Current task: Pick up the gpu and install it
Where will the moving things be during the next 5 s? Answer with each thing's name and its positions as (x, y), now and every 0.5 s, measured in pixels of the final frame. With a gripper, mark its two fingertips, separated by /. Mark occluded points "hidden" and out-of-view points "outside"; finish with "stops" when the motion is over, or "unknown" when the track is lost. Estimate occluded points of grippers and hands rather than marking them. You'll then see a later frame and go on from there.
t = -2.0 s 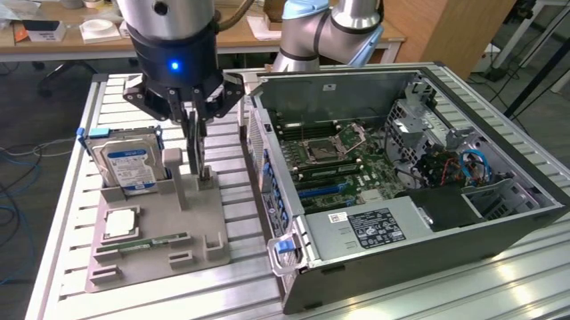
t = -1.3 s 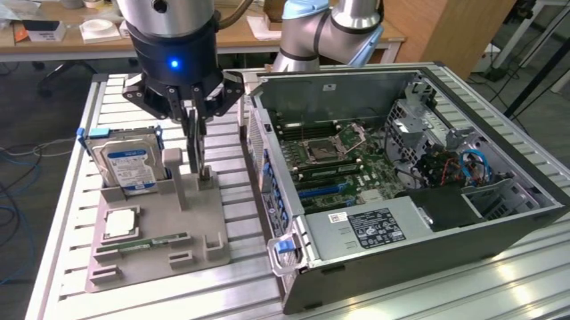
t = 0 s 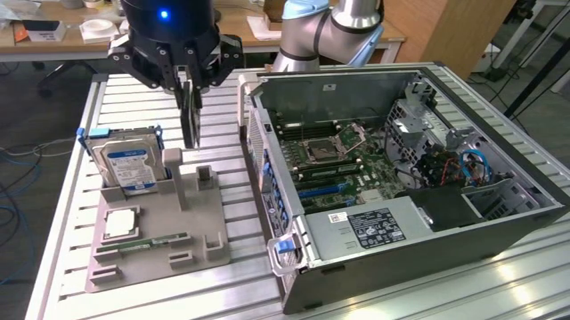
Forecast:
green graphics card with black fan: (189, 107) (187, 100) (191, 97) (199, 94) (213, 91) (229, 90) (247, 89) (266, 87) (280, 86) (293, 85) (307, 83)
gripper: (196, 104)/(183, 105) (195, 95)/(182, 96) (194, 91)/(181, 91) (206, 89)/(193, 89) (219, 85)/(206, 86) (235, 84)/(222, 84) (251, 83)/(239, 83) (266, 82)/(254, 82) (281, 81)/(270, 81) (296, 80)/(285, 80) (310, 79)/(300, 79)

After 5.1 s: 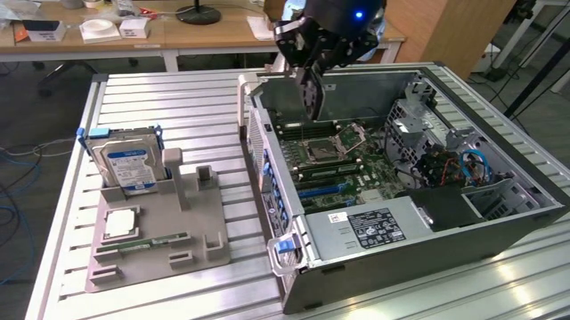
green graphics card with black fan: (310, 83) (323, 81) (336, 80) (346, 79) (352, 77) (352, 77) (352, 77) (352, 77) (350, 77) (347, 77) (343, 77)
gripper: (313, 79)/(302, 79) (327, 78)/(317, 78) (341, 77)/(331, 77) (354, 76)/(344, 76) (358, 76)/(349, 76) (358, 76)/(349, 76) (358, 76)/(349, 76) (358, 76)/(349, 76) (356, 76)/(346, 76) (353, 76)/(344, 77) (350, 77)/(341, 78)

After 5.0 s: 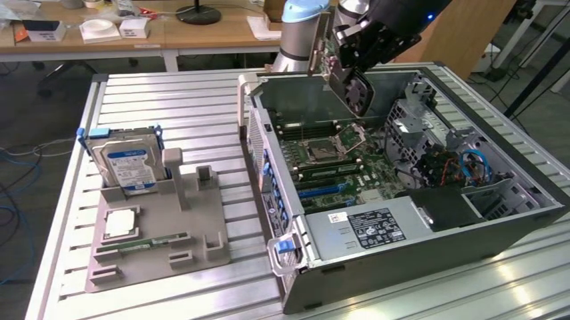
green graphics card with black fan: (343, 77) (339, 78) (334, 78) (330, 78) (326, 79) (323, 80) (319, 82) (318, 84) (317, 86) (319, 87) (321, 89)
gripper: (350, 77)/(341, 78) (346, 77)/(338, 79) (343, 78)/(335, 80) (340, 79)/(333, 82) (337, 80)/(331, 83) (335, 81)/(329, 85) (332, 83)/(327, 87) (330, 84)/(326, 89) (329, 86)/(325, 91) (327, 88)/(325, 94) (331, 88)/(329, 94)

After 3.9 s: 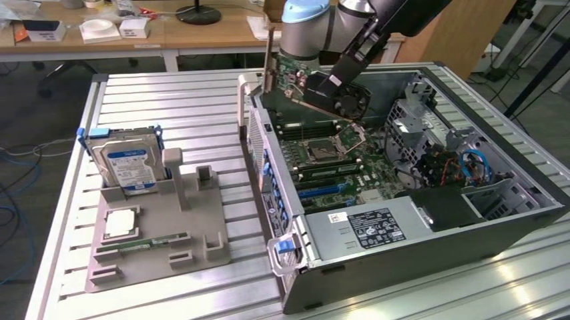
green graphics card with black fan: (316, 85) (318, 87) (320, 88) (322, 90) (324, 92) (324, 94) (325, 96) (328, 98) (334, 99) (339, 99) (344, 100)
gripper: (329, 86)/(325, 91) (327, 88)/(324, 93) (330, 88)/(328, 94) (339, 87)/(337, 93) (340, 88)/(338, 94) (339, 90)/(339, 97) (339, 92)/(340, 99) (343, 93)/(344, 100) (350, 93)/(352, 99) (350, 93)/(352, 99) (358, 92)/(360, 99)

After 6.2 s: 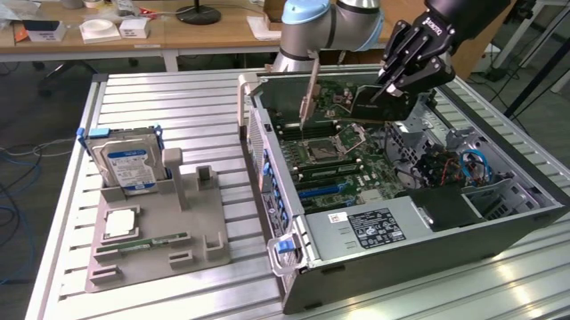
green graphics card with black fan: (355, 101) (359, 103) (362, 105) (365, 106) (366, 106) (366, 108) (362, 112) (359, 119) (358, 127) (355, 133) (350, 134)
gripper: (373, 95)/(376, 102) (377, 96)/(381, 103) (380, 98)/(385, 104) (382, 99)/(387, 106) (383, 100)/(388, 107) (383, 101)/(388, 108) (378, 103)/(383, 110) (373, 109)/(378, 115) (375, 119)/(380, 127) (375, 127)/(380, 134) (368, 127)/(372, 134)

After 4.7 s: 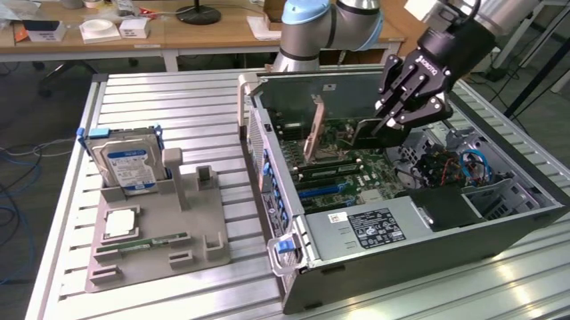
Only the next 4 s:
green graphics card with black fan: (354, 135) (347, 134) (342, 134) (339, 135) (336, 137) (334, 140) (332, 143) (330, 147) (329, 148)
gripper: (372, 127)/(377, 134) (365, 126)/(369, 133) (358, 125)/(362, 132) (354, 126)/(358, 133) (351, 128)/(355, 135) (349, 131)/(352, 137) (346, 134)/(349, 141) (343, 139)/(347, 145) (342, 144)/(346, 150)

